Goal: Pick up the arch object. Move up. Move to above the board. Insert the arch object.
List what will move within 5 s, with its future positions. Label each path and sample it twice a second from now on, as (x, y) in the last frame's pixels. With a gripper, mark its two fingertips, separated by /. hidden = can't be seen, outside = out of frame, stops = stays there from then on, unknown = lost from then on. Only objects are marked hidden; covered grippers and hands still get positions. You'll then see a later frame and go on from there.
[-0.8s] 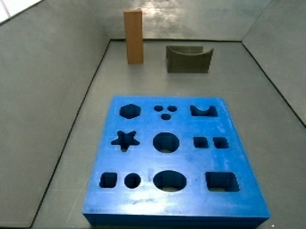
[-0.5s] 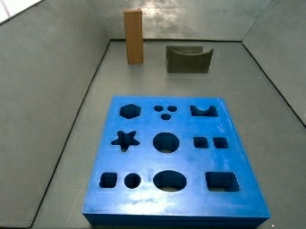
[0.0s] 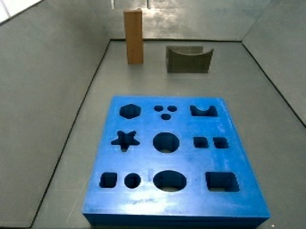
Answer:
brown arch block: (134, 37) (134, 37) (137, 37) (139, 37) (139, 32) (139, 26) (142, 18) (146, 10) (146, 4) (141, 8) (139, 17)
gripper: (149, 9)/(118, 10) (154, 15)/(124, 17) (144, 22)/(131, 23) (146, 22)/(132, 23) (146, 21)/(133, 22) (146, 7)/(132, 9) outside outside outside outside outside

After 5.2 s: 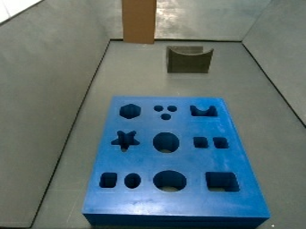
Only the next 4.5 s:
brown arch block: (139, 21) (151, 23) (163, 27) (181, 32) (198, 38) (211, 46) (217, 56) (214, 63) (214, 67) (214, 71)
gripper: outside outside outside outside outside (232, 18)/(205, 19) (240, 34)/(215, 34) (231, 44)/(207, 44) (235, 48)/(211, 48) (231, 52)/(207, 52)

